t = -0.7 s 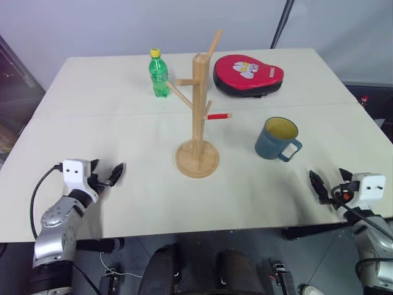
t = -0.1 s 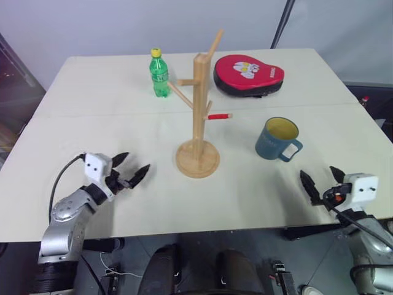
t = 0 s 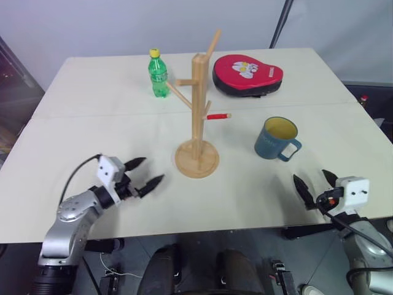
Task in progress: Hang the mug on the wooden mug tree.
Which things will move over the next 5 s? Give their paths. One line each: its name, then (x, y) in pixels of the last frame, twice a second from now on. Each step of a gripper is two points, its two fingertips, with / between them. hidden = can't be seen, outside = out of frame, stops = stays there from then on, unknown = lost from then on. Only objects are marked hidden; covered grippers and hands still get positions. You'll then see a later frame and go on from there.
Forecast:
blue mug with yellow interior: (278, 139) (278, 139) (278, 139) (278, 139) (273, 144) (241, 156) (224, 137) (217, 137) (213, 140) stops
left gripper: (146, 158)/(164, 175) (171, 164)/(185, 188) (191, 169)/(203, 198) (192, 167)/(204, 197) (190, 165)/(202, 195) (180, 161)/(193, 188) (169, 149)/(184, 175) (166, 143)/(181, 169) (158, 139)/(175, 161) (141, 136)/(161, 150) (123, 137)/(147, 146)
right gripper: (294, 175)/(322, 170) (288, 166)/(318, 163) (284, 158)/(315, 157) (288, 151)/(312, 151) (286, 150)/(295, 148) (257, 143)/(262, 138) (240, 117)/(245, 110) (230, 116)/(234, 109) (233, 121)/(240, 113) (256, 126)/(274, 113) (271, 127)/(294, 118)

